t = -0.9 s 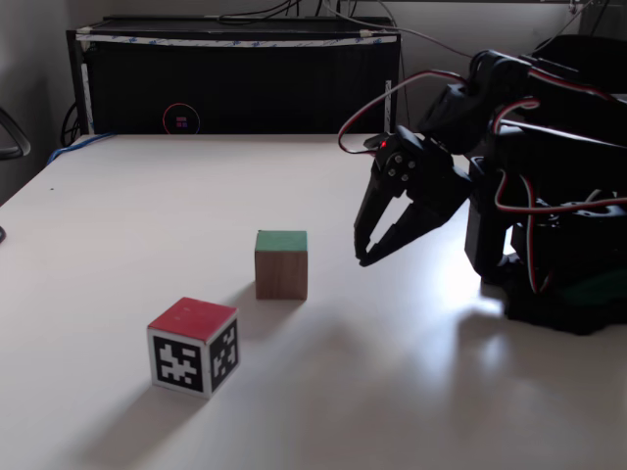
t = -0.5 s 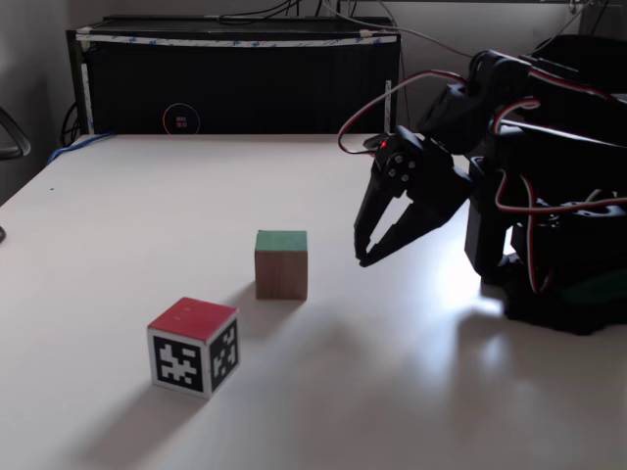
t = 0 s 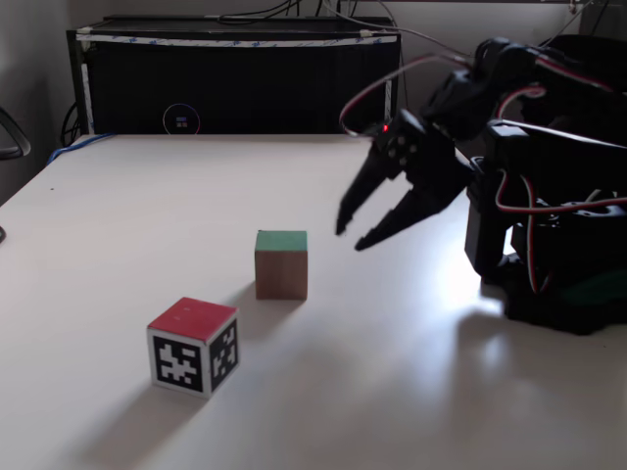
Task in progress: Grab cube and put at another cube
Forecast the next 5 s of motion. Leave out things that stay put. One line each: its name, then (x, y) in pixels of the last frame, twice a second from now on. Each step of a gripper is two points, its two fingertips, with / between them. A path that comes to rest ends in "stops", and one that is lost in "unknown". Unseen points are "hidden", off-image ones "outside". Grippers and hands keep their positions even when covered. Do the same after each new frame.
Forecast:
wooden cube with green top: (281, 265) (281, 265) (281, 265) (281, 265) (283, 265) (279, 255) (271, 232) (245, 242) (209, 269) (194, 284) (190, 288)
gripper: (358, 252)/(344, 242) (342, 201)/(310, 170) (315, 193)/(260, 170) (311, 244)/(246, 240) (316, 275)/(251, 277) (302, 278)/(257, 276) (297, 242)/(244, 236) (268, 258)/(208, 255) (240, 285)/(178, 285) (228, 300)/(166, 301) (228, 299)/(151, 301)

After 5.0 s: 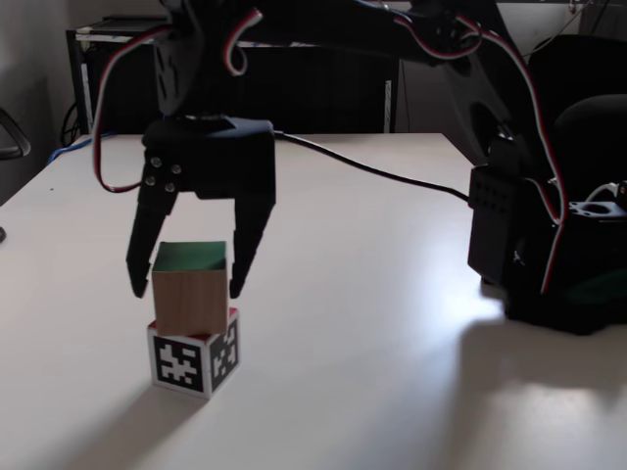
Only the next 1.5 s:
gripper: (228, 299)/(151, 301) (237, 253)/(143, 247) (343, 105)/(263, 62) (351, 216)/(312, 183)

